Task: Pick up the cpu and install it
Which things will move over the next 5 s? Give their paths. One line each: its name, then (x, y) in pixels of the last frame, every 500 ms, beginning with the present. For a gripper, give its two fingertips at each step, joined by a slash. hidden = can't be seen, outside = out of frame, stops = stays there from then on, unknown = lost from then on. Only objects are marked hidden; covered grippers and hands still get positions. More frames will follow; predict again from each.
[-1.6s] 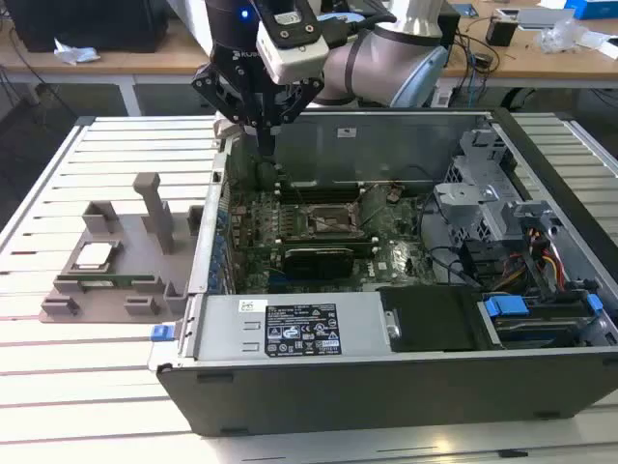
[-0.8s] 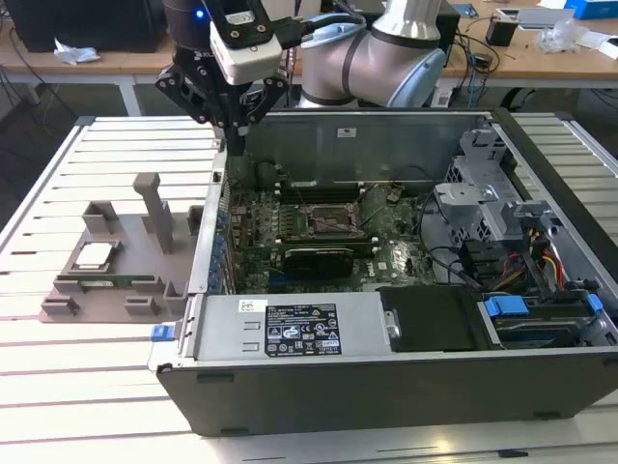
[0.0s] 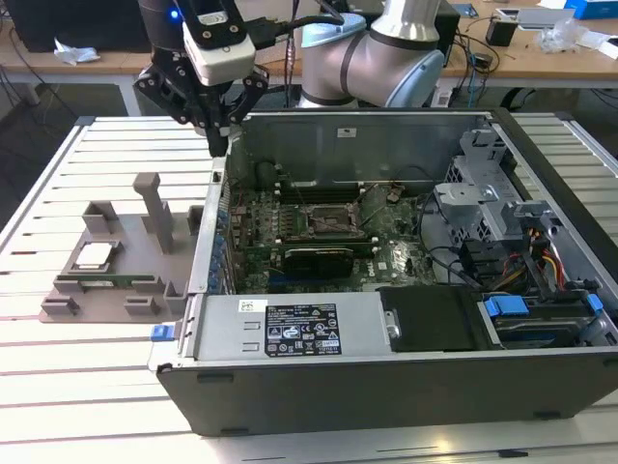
gripper: (220, 153)/(219, 153) (207, 153)/(206, 153) (199, 154)/(198, 154) (191, 154)/(191, 154) (183, 154)/(183, 154) (176, 154)/(176, 154) (164, 155)/(164, 155) (156, 155)/(155, 155) (146, 155)/(146, 155) (138, 155)/(137, 155) (127, 156)/(127, 156)

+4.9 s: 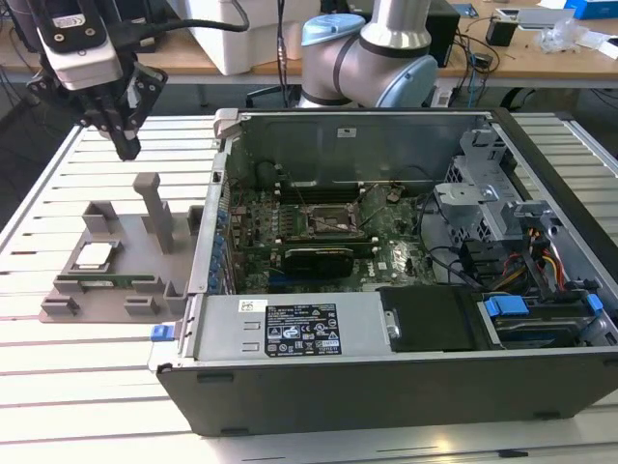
gripper: (130, 156)/(129, 156) (116, 156)/(115, 156) (101, 156)/(100, 156) (90, 157)/(90, 157) (76, 157)/(75, 157) (60, 157)/(60, 157) (48, 158)/(47, 157) (33, 158)/(32, 158) (19, 158)/(19, 158) (5, 158)/(4, 158) (2, 158)/(2, 158)

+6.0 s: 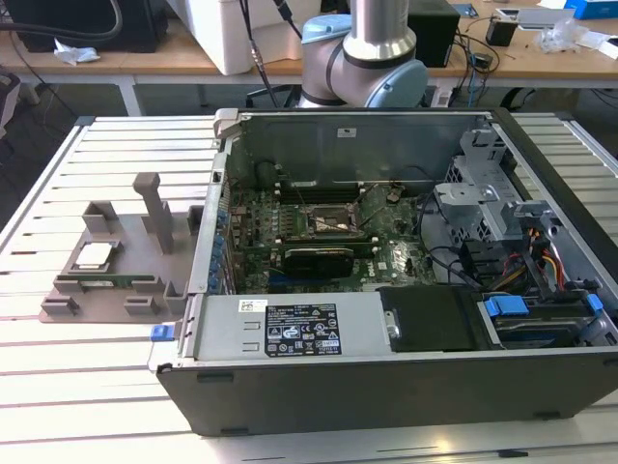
gripper: (2, 158)/(2, 158) (11, 159)/outside (21, 157)/outside (23, 158)/outside (23, 158)/outside (24, 160)/outside (25, 162)/outside (26, 163)/outside (28, 165)/outside stops

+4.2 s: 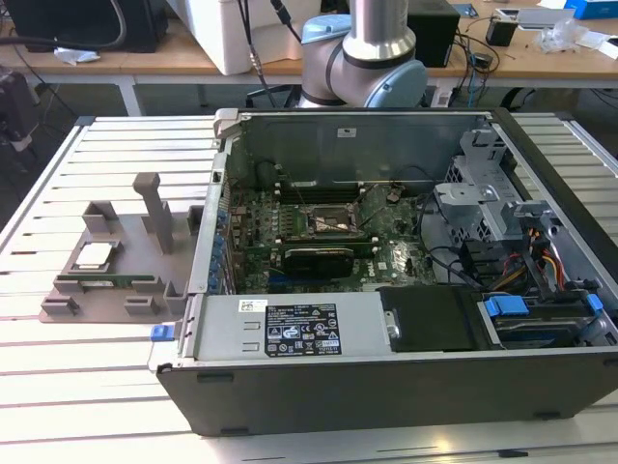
gripper: (28, 166)/outside (28, 167)/outside (29, 168)/outside (30, 170)/outside (32, 173)/outside (33, 174)/outside (34, 177)/outside (35, 178)/outside (36, 180)/outside stops

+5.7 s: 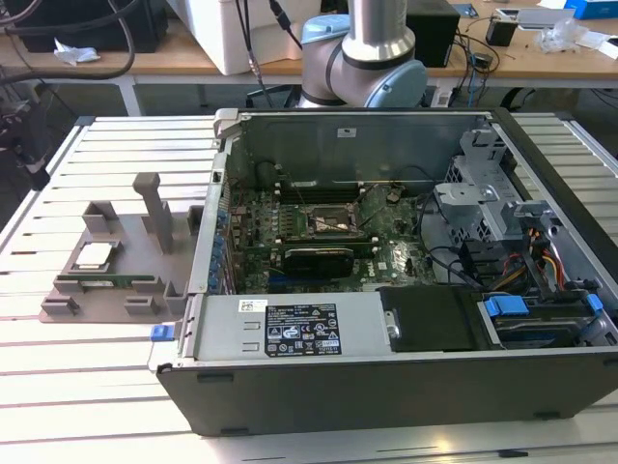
gripper: (40, 186)/outside (41, 188)/outside (42, 189)/outside (43, 191)/outside (44, 192)/(1, 191) (45, 194)/(2, 193) (45, 195)/(3, 194) (46, 196)/(4, 195) (47, 197)/(5, 196) (48, 200)/(7, 199) (50, 202)/(8, 201)

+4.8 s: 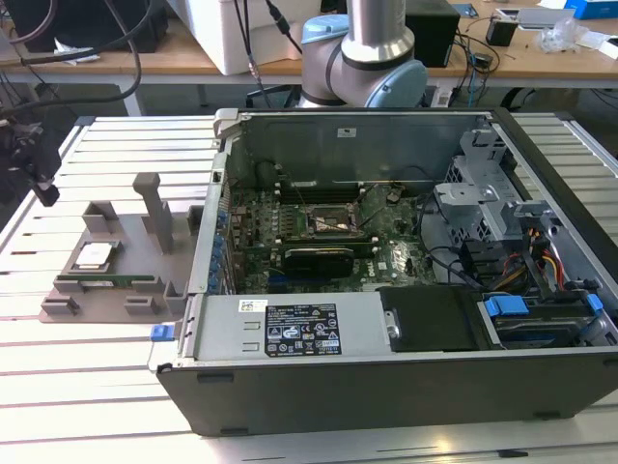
gripper: (49, 201)/(7, 200) (50, 203)/(9, 202) (51, 204)/(10, 204) (52, 207)/(11, 206) (54, 209)/(13, 208) (55, 211)/(14, 210) (56, 213)/(16, 212) (57, 215)/(17, 214) (59, 218)/(20, 218) (63, 223)/(24, 223) (68, 229)/(29, 228)

